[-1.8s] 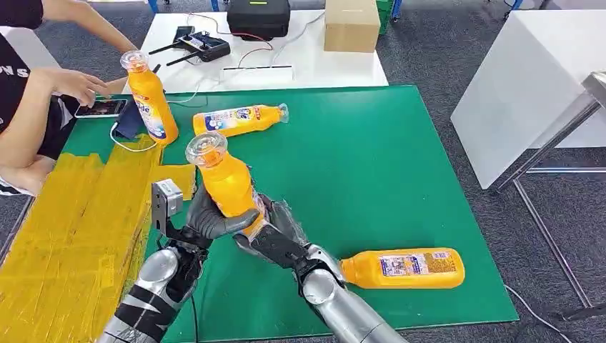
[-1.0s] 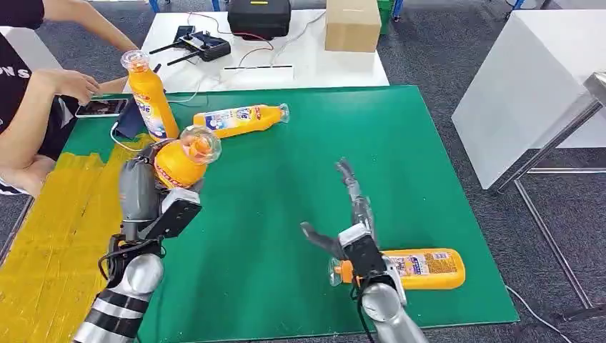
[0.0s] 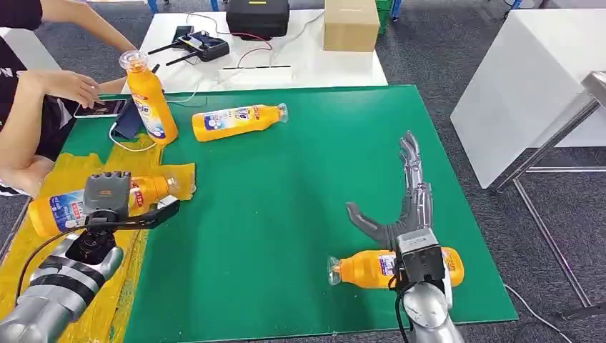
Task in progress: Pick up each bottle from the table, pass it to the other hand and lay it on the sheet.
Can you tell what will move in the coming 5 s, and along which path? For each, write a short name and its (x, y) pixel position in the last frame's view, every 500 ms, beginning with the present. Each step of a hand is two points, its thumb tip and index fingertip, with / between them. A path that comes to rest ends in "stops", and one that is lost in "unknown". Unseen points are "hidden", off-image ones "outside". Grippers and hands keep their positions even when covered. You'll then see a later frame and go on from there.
orange juice bottle: (100, 203) (123, 204) (130, 203) (131, 204) (131, 204) (131, 204) (131, 204) (131, 204) (131, 204) (134, 199) (139, 184)
orange juice bottle: (400, 269) (400, 269) (400, 269) (400, 269) (400, 269) (400, 269) (400, 269) (400, 269) (400, 269) (394, 263) (385, 251)
left robot hand: (142, 208)/(126, 173) (167, 205)/(146, 174) (185, 203)/(155, 163) (184, 199)/(146, 154) (176, 194)/(129, 150) (175, 199)/(126, 155) (182, 202)/(135, 155) (188, 204)/(141, 154) (191, 204)/(144, 153) (193, 203)/(148, 154) (194, 203)/(151, 153)
right robot hand: (348, 206)/(407, 134) (346, 200)/(404, 129) (344, 203)/(400, 132) (340, 225)/(375, 156) (352, 264)/(357, 195) (421, 303)/(414, 236) (438, 303)/(441, 239) (442, 301)/(452, 241) (422, 296)/(435, 240) (404, 285)/(413, 231) (397, 272)/(399, 225)
human hand: (89, 102)/(103, 102) (83, 110)/(95, 109) (79, 118)/(95, 115) (81, 112)/(99, 110) (85, 102)/(103, 103) (83, 102)/(97, 104) (86, 102)/(100, 103) (88, 98)/(99, 95) (97, 121)/(100, 121) (113, 167)/(114, 185) (118, 161)/(124, 193)

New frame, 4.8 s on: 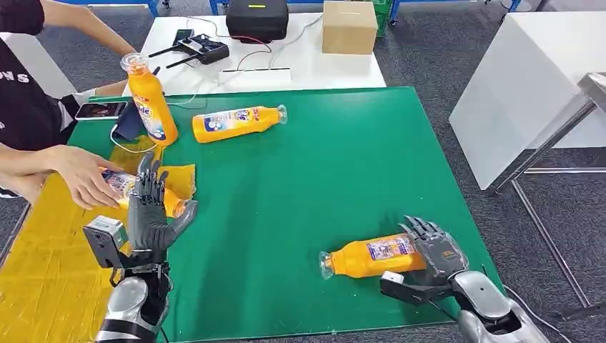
orange juice bottle: (138, 192) (141, 171) (116, 131) (128, 120) (138, 119) (148, 118) stops
orange juice bottle: (386, 255) (383, 246) (383, 246) (383, 246) (337, 161) (320, 160) (298, 167) (252, 190) (225, 204) (223, 207) (219, 202)
left robot hand: (194, 203)/(151, 153) (194, 203)/(151, 153) (195, 203)/(151, 153) (195, 203)/(152, 153) (268, 233)/(255, 161) (276, 238)/(265, 159) (278, 236)/(261, 159) (266, 230)/(251, 154) (255, 229)/(246, 155) (253, 228)/(240, 175) (249, 220)/(237, 184)
right robot hand: (398, 275)/(400, 225) (396, 268)/(398, 226) (396, 268)/(398, 226) (396, 268)/(398, 226) (332, 198)/(360, 165) (312, 198)/(343, 164) (296, 207)/(321, 170) (268, 232)/(278, 184) (253, 245)/(255, 195) (251, 246)/(248, 194) (244, 255)/(253, 196)
human hand: (121, 170)/(123, 197) (114, 148)/(126, 188) (93, 121)/(133, 152) (135, 133)/(157, 146) (140, 131)/(167, 147) (142, 131)/(170, 148) (143, 129)/(172, 148) (145, 130)/(174, 150) (111, 107)/(122, 111) (88, 91)/(85, 94) (91, 96)/(96, 103)

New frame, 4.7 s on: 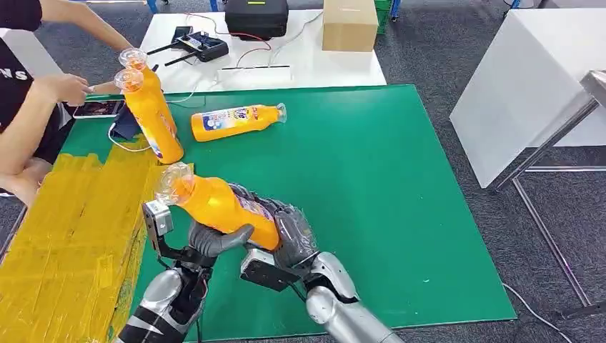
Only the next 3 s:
orange juice bottle: (223, 208) (217, 199) (149, 198) (80, 198) (93, 202) (128, 211) (155, 206)
left robot hand: (252, 227)/(237, 186) (247, 215)/(237, 183) (183, 216)/(175, 184) (118, 216)/(114, 186) (125, 212)/(120, 187) (151, 216)/(142, 191) (170, 208)/(171, 182)
right robot hand: (250, 246)/(244, 193) (241, 262)/(259, 197) (304, 244)/(313, 182) (367, 226)/(368, 167) (357, 221)/(369, 165) (342, 216)/(371, 165) (337, 216)/(370, 164)
human hand: (89, 91)/(84, 100) (93, 100)/(103, 105) (86, 108)/(105, 102) (80, 117)/(106, 99) (83, 120)/(106, 106) (92, 123)/(107, 117) (96, 124)/(112, 117)

